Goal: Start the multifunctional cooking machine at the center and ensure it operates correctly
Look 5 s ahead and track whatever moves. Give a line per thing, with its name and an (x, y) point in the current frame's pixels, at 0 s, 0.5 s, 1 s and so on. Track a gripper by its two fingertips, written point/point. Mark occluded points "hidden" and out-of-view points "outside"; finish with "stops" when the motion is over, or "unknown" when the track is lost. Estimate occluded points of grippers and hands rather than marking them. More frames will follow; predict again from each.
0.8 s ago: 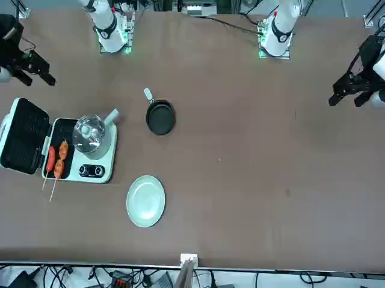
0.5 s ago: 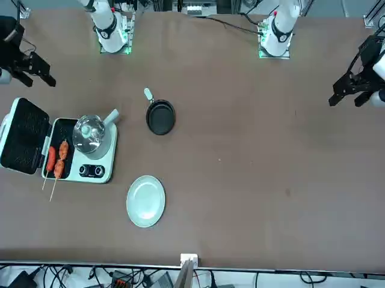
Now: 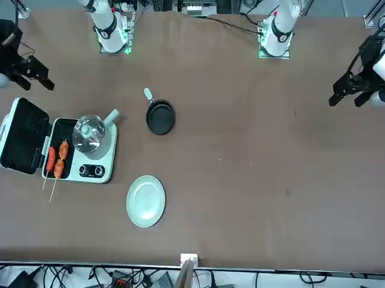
left gripper: (52, 89)/(28, 89) (66, 113)/(43, 116) (83, 144)/(63, 143) (100, 170)/(83, 167) (102, 174)/(87, 169) (103, 174)/(89, 169) (103, 174)/(90, 169) (103, 174)/(91, 169) (104, 173)/(92, 169) stops

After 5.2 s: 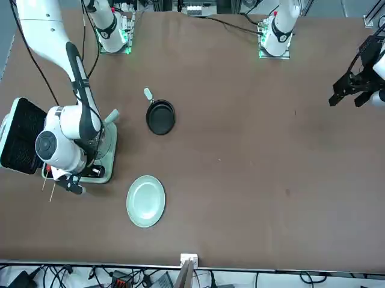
left gripper: (102, 173)/(94, 169) (102, 173)/(94, 169) (103, 172)/(94, 170) (103, 171)/(95, 170) (103, 169)/(95, 171) (103, 167)/(95, 172) (109, 162)/(96, 171) (103, 154)/(87, 162) (94, 144)/(75, 152) (84, 134)/(63, 141) (76, 121)/(52, 125)

